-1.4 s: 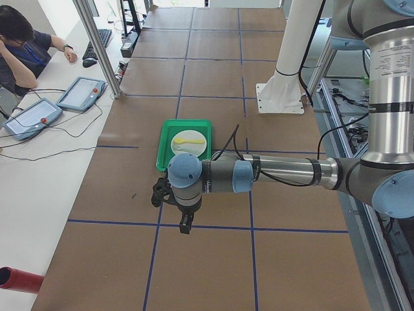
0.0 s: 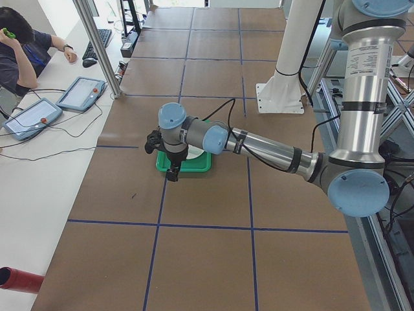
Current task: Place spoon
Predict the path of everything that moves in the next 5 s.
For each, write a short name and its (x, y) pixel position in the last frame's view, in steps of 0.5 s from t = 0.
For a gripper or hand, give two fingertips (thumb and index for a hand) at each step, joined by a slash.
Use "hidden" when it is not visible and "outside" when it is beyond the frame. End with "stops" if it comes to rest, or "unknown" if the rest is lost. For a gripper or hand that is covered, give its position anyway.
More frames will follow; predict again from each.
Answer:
human hand on the right: (67, 58)/(71, 62) (67, 58)/(71, 62) (67, 58)/(71, 62) (67, 58)/(71, 62) (67, 58)/(71, 62) (65, 58)/(69, 62) (61, 58)/(65, 62) (49, 50)/(49, 57) (34, 40)/(28, 49) (28, 42)/(23, 47) (26, 43)/(21, 46)
robot's left gripper: (176, 179)/(184, 161) (179, 148)/(184, 133) (186, 143)/(188, 129) (190, 144)/(192, 136) (191, 144)/(192, 137) (192, 144)/(193, 137) (192, 145)/(193, 138) (192, 145)/(193, 140) (192, 144)/(193, 140) (194, 142)/(194, 139) (190, 137)/(190, 134)

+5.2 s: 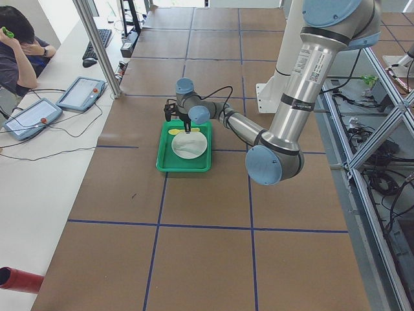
human hand on the left: (8, 37)/(3, 29) (9, 37)/(4, 28) (10, 36)/(5, 28) (10, 37)/(5, 29) (12, 37)/(8, 29) (15, 36)/(13, 29) (17, 36)/(15, 28) (17, 36)/(15, 28) (17, 36)/(14, 28) (15, 36)/(12, 28) (13, 36)/(9, 28)
human hand on the right: (26, 43)/(21, 45) (42, 49)/(40, 53) (58, 55)/(60, 60) (62, 56)/(65, 62) stops
robot's left gripper: (188, 133)/(188, 130) (185, 130)/(185, 127) (189, 130)/(189, 127) (190, 130)/(190, 127) (190, 130)/(189, 125) (184, 125)/(183, 117) (176, 134)/(176, 120) (168, 165)/(174, 151) (183, 217)/(189, 195) (197, 230)/(202, 206) (199, 235)/(203, 211)

